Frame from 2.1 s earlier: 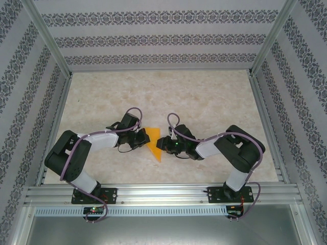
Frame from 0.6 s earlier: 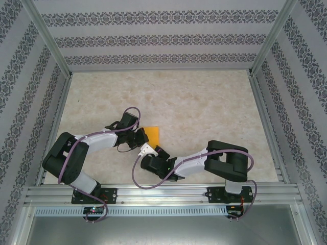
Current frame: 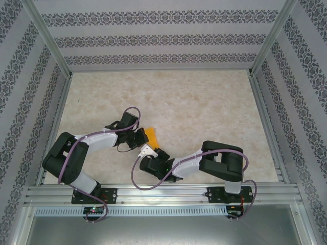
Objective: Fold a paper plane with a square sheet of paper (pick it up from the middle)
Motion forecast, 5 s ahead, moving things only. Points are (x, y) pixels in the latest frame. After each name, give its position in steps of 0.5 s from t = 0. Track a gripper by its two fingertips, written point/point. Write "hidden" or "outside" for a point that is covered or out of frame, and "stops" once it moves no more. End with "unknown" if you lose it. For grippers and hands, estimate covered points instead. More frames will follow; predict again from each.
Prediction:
orange folded paper: (151, 140) (148, 140) (145, 139) (151, 138) (157, 136) (159, 136) stops
robot's left gripper: (147, 142)/(148, 142) (137, 141)/(146, 135) (128, 137)/(140, 130) (130, 138)/(141, 131) (137, 140)/(147, 134) (145, 140)/(153, 135) (157, 136)/(164, 133) (159, 136)/(165, 133) (151, 131)/(160, 127) (153, 135)/(161, 131) (160, 135)/(167, 130)
robot's right gripper: (153, 151)/(154, 151) (154, 152)/(154, 152) (151, 153)/(152, 153) (157, 148)/(157, 148) (159, 147)/(159, 147) (159, 148)/(160, 148) (158, 147)/(160, 147) (161, 148)/(161, 148) stops

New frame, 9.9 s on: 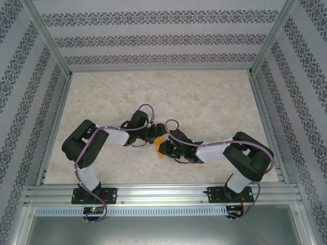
orange folded paper: (159, 140) (157, 142) (157, 143) (157, 143) (155, 144) (154, 145) stops
robot's left gripper: (162, 138)/(168, 132) (160, 139)/(167, 133) (159, 139)/(166, 132) (157, 137)/(165, 130) (156, 139)/(164, 132) stops
robot's right gripper: (159, 150)/(161, 150) (158, 153)/(158, 153) (157, 155)/(157, 155) (160, 155)/(161, 154) (157, 157)/(158, 156) (154, 154)/(158, 154) (155, 152)/(159, 153) (155, 152)/(159, 153) (154, 151)/(159, 153) (154, 150)/(159, 151) (153, 151)/(155, 152)

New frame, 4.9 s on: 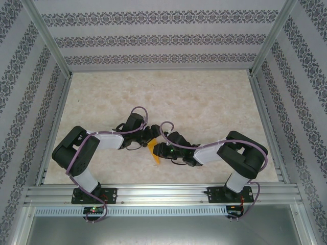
robot's right gripper: (153, 151)/(155, 152) (151, 155)/(152, 155) (152, 157)/(155, 157) (154, 153)/(157, 154) (152, 154)/(154, 155) (152, 155)/(153, 155) (150, 157)/(150, 157) (149, 157)/(151, 158) (150, 161)/(151, 161) (153, 159)/(157, 160) (148, 154)/(149, 154)

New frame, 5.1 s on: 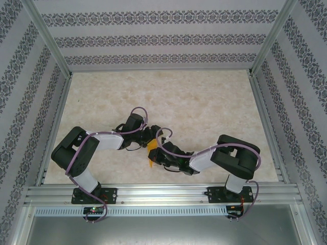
robot's right gripper: (148, 155)/(149, 155) (147, 158)/(147, 158) (146, 161)/(146, 161) (145, 162)/(146, 162) (147, 164)/(147, 164) (147, 167)/(147, 167) (148, 172)/(148, 172) (152, 163)/(153, 164) (146, 160)/(147, 160) (151, 162)/(151, 162) (152, 162)/(152, 162)

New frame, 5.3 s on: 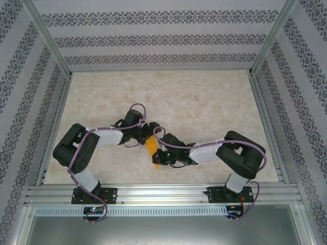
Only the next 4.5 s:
robot's left gripper: (152, 138)/(160, 131) (150, 134)/(158, 127) (145, 126)/(154, 120) (148, 124)/(153, 121) (151, 138)/(152, 138) (150, 140)/(151, 139) (148, 139)/(149, 139) (143, 132)/(144, 131) (145, 122)/(147, 122) (150, 139)/(152, 139)

